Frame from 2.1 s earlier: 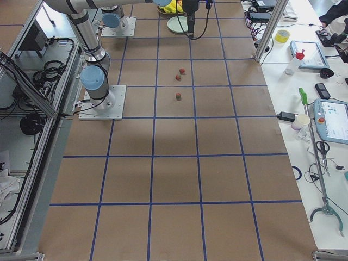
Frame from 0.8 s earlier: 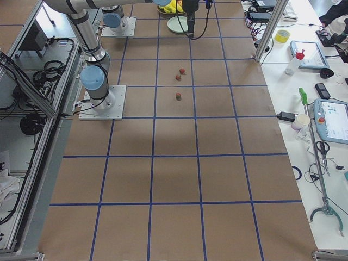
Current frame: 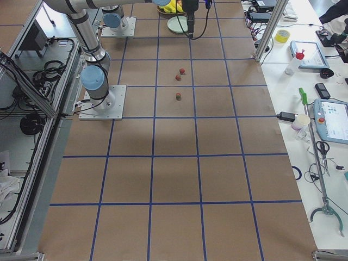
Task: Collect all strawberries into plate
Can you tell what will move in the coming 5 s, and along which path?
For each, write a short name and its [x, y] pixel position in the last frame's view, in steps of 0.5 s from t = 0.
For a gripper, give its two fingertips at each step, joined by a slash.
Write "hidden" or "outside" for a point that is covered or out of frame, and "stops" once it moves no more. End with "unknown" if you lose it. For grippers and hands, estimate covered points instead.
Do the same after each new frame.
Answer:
red strawberry: [182, 71] [182, 71] [182, 71] [182, 71] [182, 71] [182, 71] [182, 71] [182, 68] [183, 61] [183, 53] [187, 50]
robot's right gripper: [191, 27]/[191, 38] [191, 27]/[191, 38] [191, 29]/[190, 40] [193, 37]/[193, 47] [189, 48]/[189, 58] [185, 64]/[185, 73] [183, 67]/[183, 76] [182, 71]/[182, 74] [185, 62]/[184, 65] [183, 49]/[182, 53] [183, 45]/[181, 50]

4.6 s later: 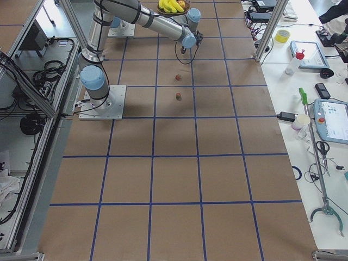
red strawberry: [183, 52] [188, 50] [192, 48] [192, 48] [192, 48] [192, 48] [192, 48] [192, 48] [192, 48] [192, 48] hidden
red strawberry: [178, 78] [178, 78] [178, 78] [178, 78] [178, 78] [178, 78] [179, 75] [180, 69] [181, 58] [182, 49] hidden
robot's right gripper: [183, 48]/[182, 52] [183, 45]/[181, 50] [184, 46]/[182, 55] [186, 59]/[185, 67] [181, 74]/[180, 82] [178, 77]/[178, 83] [178, 77]/[178, 81] [181, 67]/[180, 70] [183, 52]/[182, 55] [182, 46]/[180, 50] [183, 42]/[181, 51]

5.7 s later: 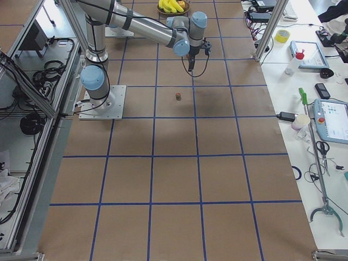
red strawberry with green top: [178, 96] [178, 96] [179, 93] [180, 87] [181, 80] [180, 66] [178, 53] [179, 48] stops
robot's left gripper: outside/[179, 2] outside/[180, 2] outside/[180, 2] outside/[180, 2] outside/[180, 2] outside/[180, 2] outside/[180, 2] outside/[180, 2] outside/[179, 2] outside/[181, 5] [186, 11]/[188, 17]
robot's right gripper: [190, 61]/[190, 71] [184, 83]/[185, 93] [178, 91]/[178, 101] [177, 95]/[177, 99] [182, 75]/[181, 79] [179, 51]/[178, 55] [177, 46]/[176, 50] [178, 44]/[176, 51] [180, 38]/[178, 47] [182, 32]/[181, 41] [181, 27]/[181, 37]

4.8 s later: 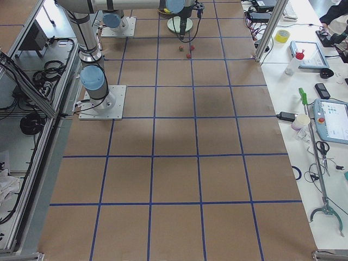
robot's left gripper: [185, 6]/[186, 12] [190, 18]/[193, 24] [191, 28]/[195, 34] [191, 37]/[195, 43] [190, 43]/[194, 49] [190, 48]/[192, 51] [193, 45]/[194, 47] [193, 31]/[194, 34] [184, 19]/[184, 22] [177, 19]/[177, 21] [177, 18]/[178, 22]
robot's right gripper: [182, 29]/[182, 39] [179, 25]/[178, 35] [185, 27]/[185, 38] [189, 26]/[190, 37] [190, 27]/[191, 37] [191, 27]/[191, 38] [191, 28]/[192, 39] stops

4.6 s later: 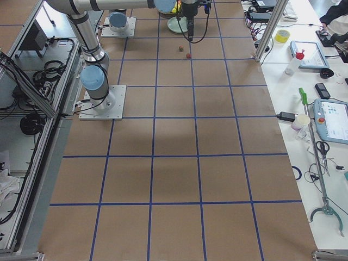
red strawberry with green top: [181, 48] [181, 48] [181, 48] [181, 48] [181, 48] [181, 48] [182, 47] [184, 46] hidden hidden [183, 20]
robot's left gripper: [177, 19]/[177, 21] [178, 18]/[178, 22] [183, 17]/[184, 23] [182, 31]/[184, 37] [182, 40]/[182, 46] [180, 46]/[179, 52] [180, 48]/[179, 52] [183, 45]/[183, 48] [190, 25]/[190, 29] [188, 17]/[188, 20] [185, 14]/[186, 21]

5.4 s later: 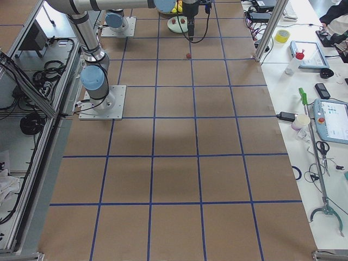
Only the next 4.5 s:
red strawberry: [189, 56] [189, 56] [189, 56] [189, 56] [189, 56] [189, 56] hidden hidden hidden [177, 26]
robot's left gripper: [187, 15]/[188, 22] [190, 29]/[191, 35] [190, 42]/[190, 49] [190, 50]/[189, 57] [189, 53]/[188, 59] [189, 56]/[188, 58] [194, 42]/[194, 44] [190, 19]/[191, 21] [183, 17]/[184, 19] [178, 21]/[179, 24]

